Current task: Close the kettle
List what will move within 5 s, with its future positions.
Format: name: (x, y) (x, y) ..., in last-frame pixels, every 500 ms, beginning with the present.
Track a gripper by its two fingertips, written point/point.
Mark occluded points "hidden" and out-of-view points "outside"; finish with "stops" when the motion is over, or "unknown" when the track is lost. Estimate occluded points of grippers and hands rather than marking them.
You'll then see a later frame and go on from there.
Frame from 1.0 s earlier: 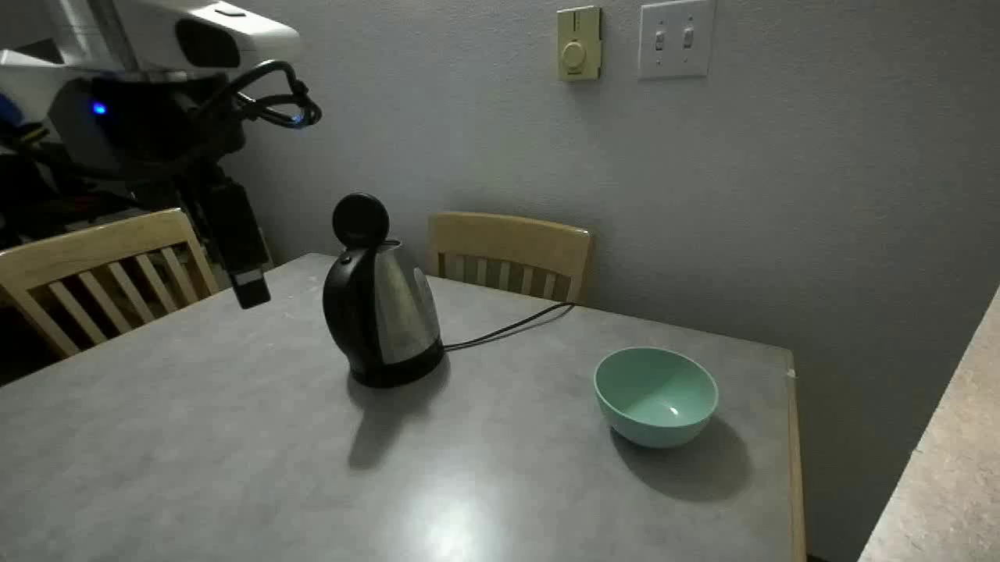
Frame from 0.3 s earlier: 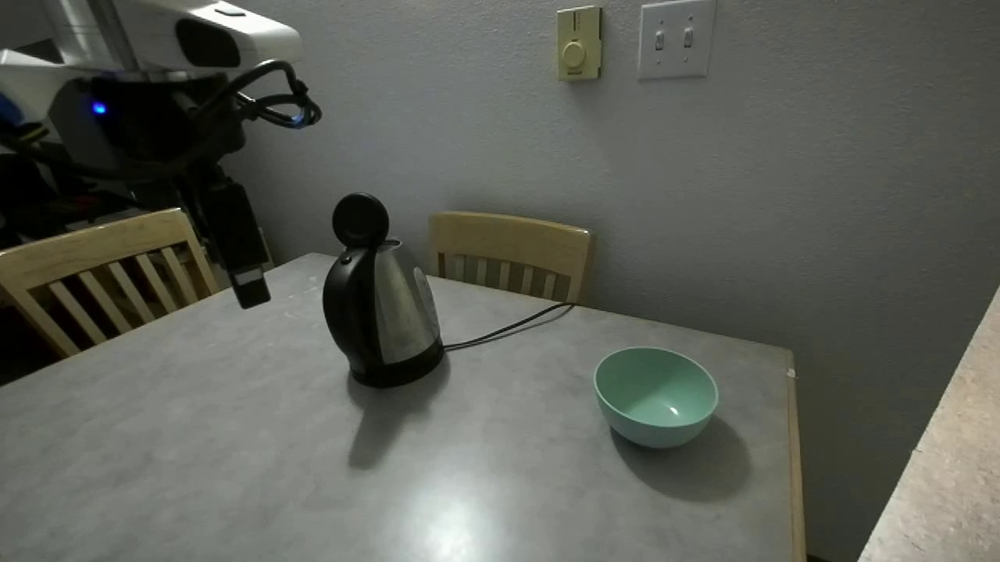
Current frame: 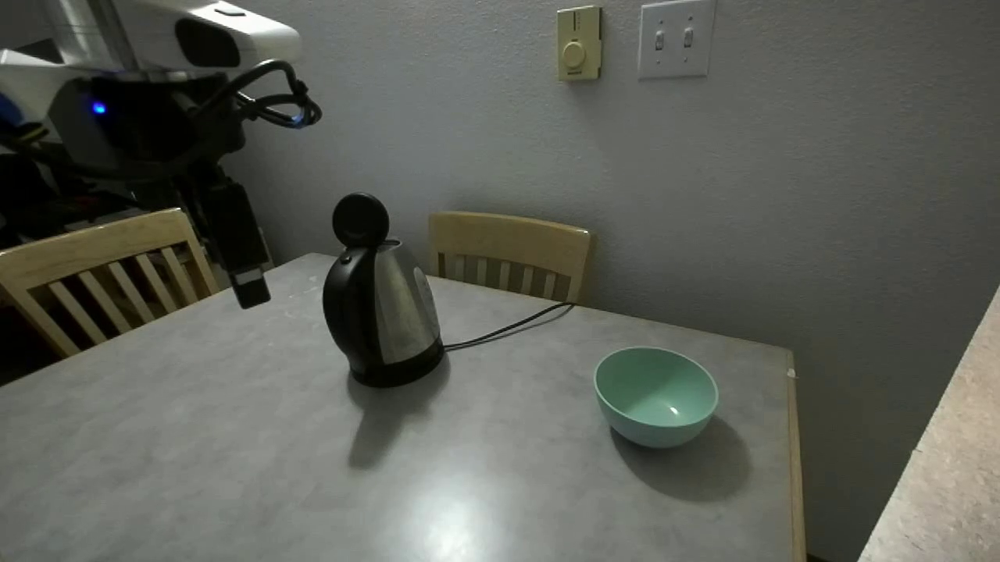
black kettle lid: (361, 220) (361, 220) (361, 220) (361, 220) (361, 220) (361, 220) (361, 220) (363, 222) (367, 229) (372, 237) (375, 244)
gripper: (259, 302)/(227, 262) (259, 302)/(227, 262) (259, 300)/(228, 261) (247, 242)/(219, 205) (312, 226)/(272, 201) (347, 225)/(305, 206) (347, 224)/(307, 200) (360, 230)/(341, 213) (363, 218)/(363, 218) (378, 220)/(378, 220) (384, 237)/(384, 237)

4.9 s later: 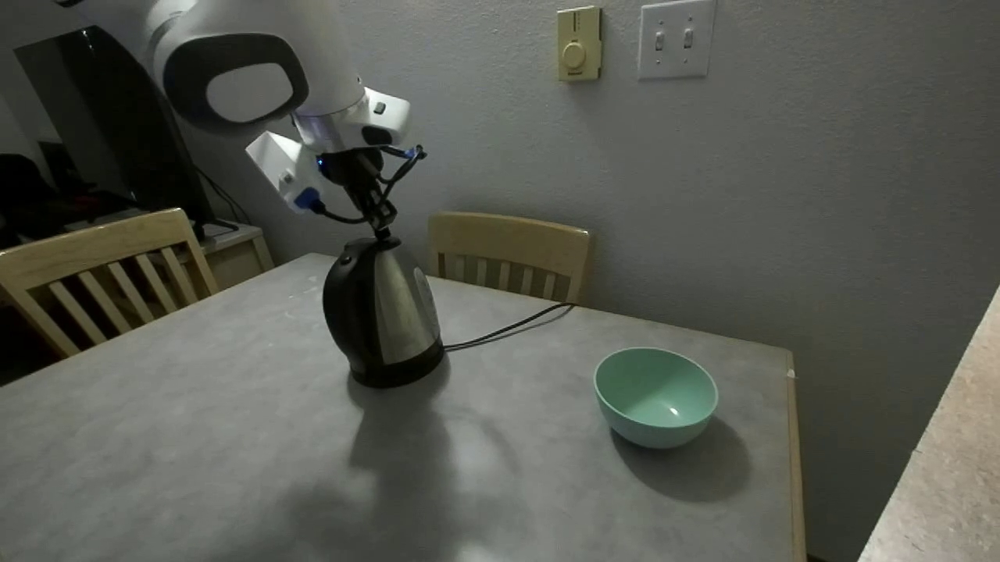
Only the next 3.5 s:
gripper: (384, 237)/(384, 236) (383, 237)/(382, 236) (367, 238)/(367, 238) (333, 247)/(333, 247) (307, 250)/(307, 250) (300, 246)/(287, 242) (301, 246)/(275, 236) (303, 242)/(267, 229)

